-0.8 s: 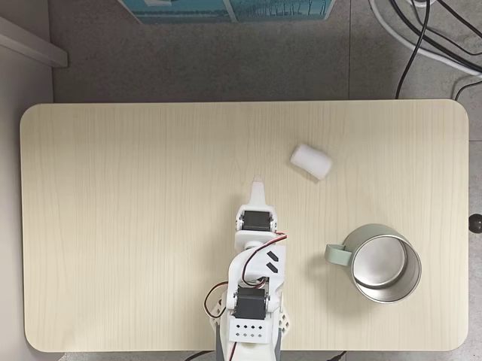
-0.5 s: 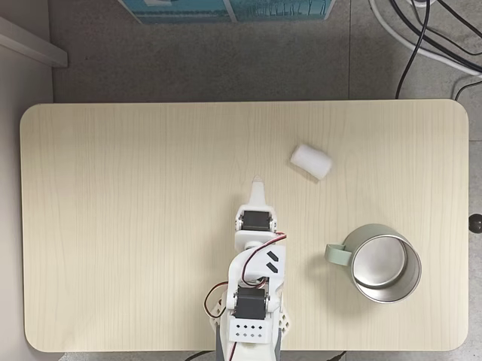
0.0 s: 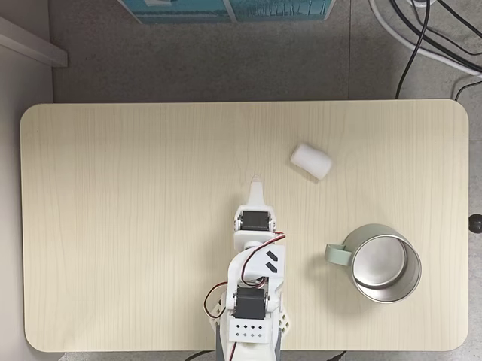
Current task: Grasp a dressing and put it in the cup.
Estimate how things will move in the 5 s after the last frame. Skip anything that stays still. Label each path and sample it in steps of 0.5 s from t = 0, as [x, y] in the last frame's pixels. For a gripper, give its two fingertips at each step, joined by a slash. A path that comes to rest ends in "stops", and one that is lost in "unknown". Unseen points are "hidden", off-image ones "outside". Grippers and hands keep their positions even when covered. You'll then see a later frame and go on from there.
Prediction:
white gauze roll: [311, 161] [311, 161] [311, 161] [311, 161] [311, 161] [311, 161] hidden hidden [350, 212] [376, 247] [384, 272]
white robot gripper: [256, 175]/[256, 180] [267, 179]/[267, 185] [285, 174]/[283, 185] [307, 155]/[300, 179] [316, 147]/[305, 177] [317, 148]/[306, 177] [313, 156]/[307, 174] [331, 179]/[322, 195] [356, 206]/[345, 221] [383, 242]/[370, 256] [391, 267]/[377, 281]

